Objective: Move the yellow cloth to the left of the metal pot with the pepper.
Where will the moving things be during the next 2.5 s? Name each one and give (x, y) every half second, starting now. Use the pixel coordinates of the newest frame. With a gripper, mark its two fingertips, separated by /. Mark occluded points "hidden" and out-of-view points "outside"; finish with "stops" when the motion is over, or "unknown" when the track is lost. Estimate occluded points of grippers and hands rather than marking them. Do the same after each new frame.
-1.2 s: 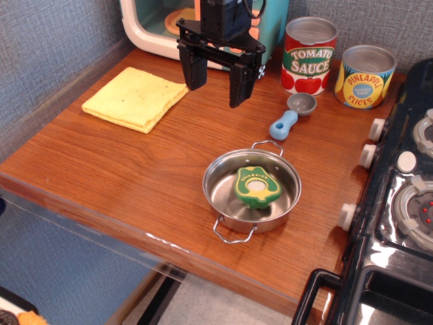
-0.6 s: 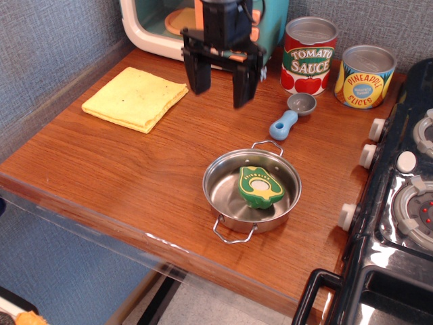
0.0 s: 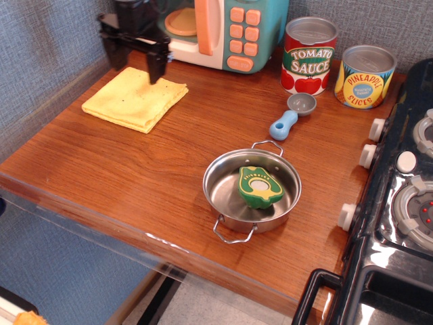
folded yellow cloth: (135, 99) (132, 104) (120, 130) (109, 157) (105, 163) (104, 164)
black robot gripper: (118, 70)/(154, 83) (109, 92)/(143, 103) (97, 121)/(133, 132) (85, 150)/(123, 161) (81, 139)/(120, 152) (78, 118)/(119, 132)

